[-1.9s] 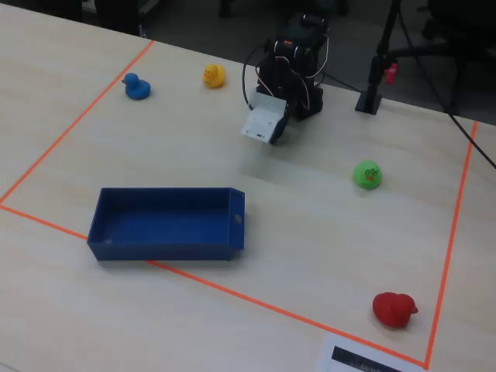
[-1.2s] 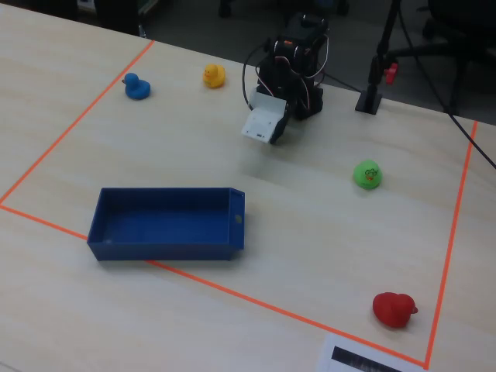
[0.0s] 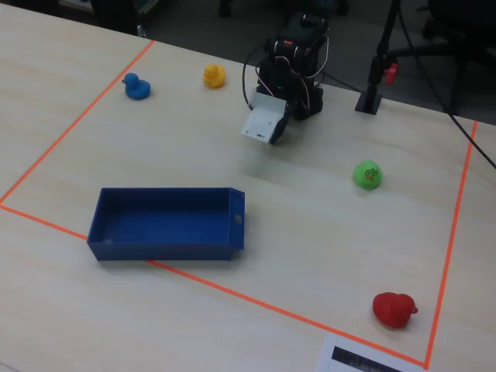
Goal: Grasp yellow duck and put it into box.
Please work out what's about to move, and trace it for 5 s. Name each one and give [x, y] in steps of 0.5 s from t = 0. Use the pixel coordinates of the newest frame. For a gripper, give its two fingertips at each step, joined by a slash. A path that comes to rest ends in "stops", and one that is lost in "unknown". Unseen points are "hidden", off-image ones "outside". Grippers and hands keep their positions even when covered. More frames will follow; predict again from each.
yellow rubber duck: [214, 76] [214, 76] [214, 76] [214, 76] [214, 76] [214, 76] [214, 76] [214, 76] [214, 76] [213, 74] [206, 64]
gripper: [267, 143]/[268, 144] [267, 143]/[268, 144] [267, 143]/[269, 144] [263, 143]/[265, 144] [197, 116]/[204, 121] [162, 27]/[157, 44] [222, 28]/[200, 48] [225, 45]/[198, 64] [225, 59]/[200, 79] [226, 70]/[206, 89] [215, 70]/[212, 73]

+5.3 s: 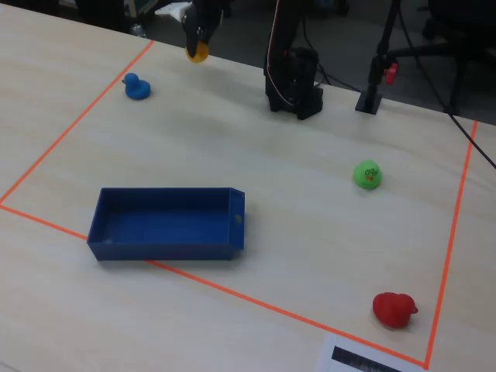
yellow rubber duck: [197, 51] [201, 73] [215, 131] [182, 181] [161, 200] [161, 201] [156, 226] [154, 233] stops
gripper: [196, 54]/[192, 56] [196, 75]/[197, 78] [209, 137]/[213, 139] [174, 198]/[178, 201] [150, 207]/[157, 213] [151, 205]/[163, 215] [156, 196]/[180, 216] [134, 139]/[141, 145] [251, 109]/[251, 109] [272, 148]/[272, 148] [273, 145]/[273, 145]

